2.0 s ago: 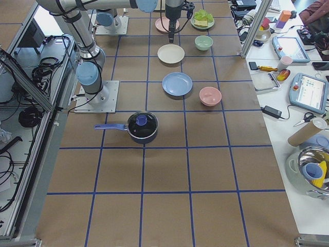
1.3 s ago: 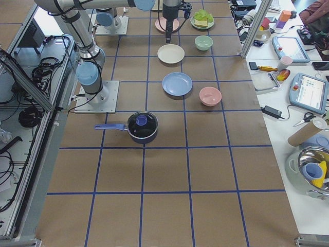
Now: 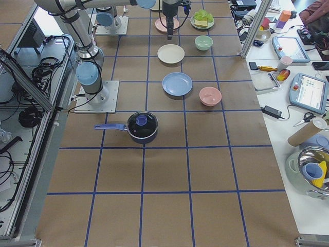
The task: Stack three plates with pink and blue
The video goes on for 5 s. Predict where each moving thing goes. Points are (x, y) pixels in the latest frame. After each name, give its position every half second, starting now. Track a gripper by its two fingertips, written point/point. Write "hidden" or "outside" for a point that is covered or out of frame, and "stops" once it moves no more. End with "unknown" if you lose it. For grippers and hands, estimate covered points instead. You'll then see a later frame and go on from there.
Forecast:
robot's left gripper: outside outside outside outside outside (169, 12)/(168, 18) (166, 25)/(166, 32) (165, 30)/(165, 33) (166, 31)/(166, 31) (170, 30)/(170, 30) (173, 32)/(173, 32)

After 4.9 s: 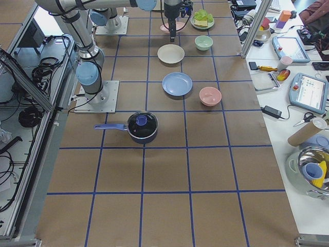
pink plate: (172, 27) (173, 34) (173, 40) (172, 46) (171, 50) (171, 51) stops
robot's left gripper: (173, 32)/(173, 32) (175, 36)/(175, 36) (174, 44)/(174, 45) (170, 50)/(170, 51) (170, 53)/(170, 54) (174, 48)/(173, 54) (181, 25)/(181, 32) (180, 2)/(181, 8) outside outside outside
robot's right gripper: (171, 32)/(172, 42) (175, 44)/(177, 54) (176, 55)/(178, 67) (176, 67)/(178, 79) (175, 74)/(177, 85) (176, 79)/(178, 90) (182, 85)/(184, 96) (184, 89)/(185, 100) (182, 90)/(182, 102) (180, 92)/(182, 102) (181, 93)/(182, 101)

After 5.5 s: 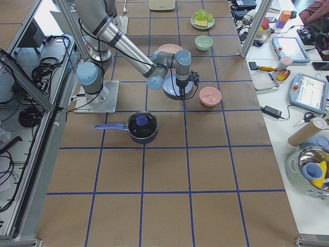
blue plate: (177, 84) (177, 84) (178, 84) (179, 84) (181, 83) (183, 78) (185, 73) (185, 66) (183, 57) (181, 48) (178, 46)
robot's right gripper: (181, 92)/(182, 99) (180, 93)/(181, 100) (180, 95)/(181, 99) (181, 96)/(181, 97) (182, 94)/(182, 95) (184, 89)/(184, 90) (185, 84)/(185, 84) (186, 74)/(186, 75) (184, 61)/(184, 61) (179, 53)/(179, 54) (175, 54)/(175, 55)

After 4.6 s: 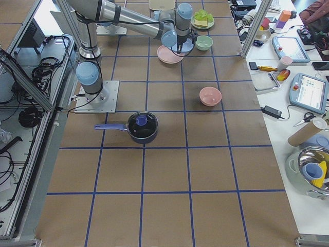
blue plate: (181, 45) (177, 47) (174, 48) (173, 49) (172, 50) stops
robot's right gripper: (178, 53)/(178, 53) (174, 55)/(174, 56) (172, 55)/(172, 55) (170, 57)/(170, 57) (169, 58)/(169, 58) (169, 58)/(169, 59) (170, 58)/(169, 60) (172, 54)/(171, 62) (177, 48)/(177, 56) (183, 42)/(183, 49) (186, 40)/(186, 47)

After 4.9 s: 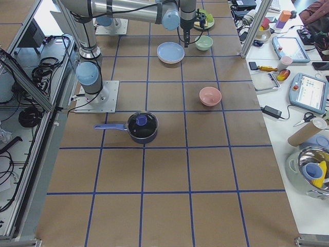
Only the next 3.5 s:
robot's right gripper: (186, 40)/(186, 47) (183, 39)/(184, 46) (178, 37)/(179, 43) (177, 35)/(179, 43) (177, 31)/(179, 41) stops

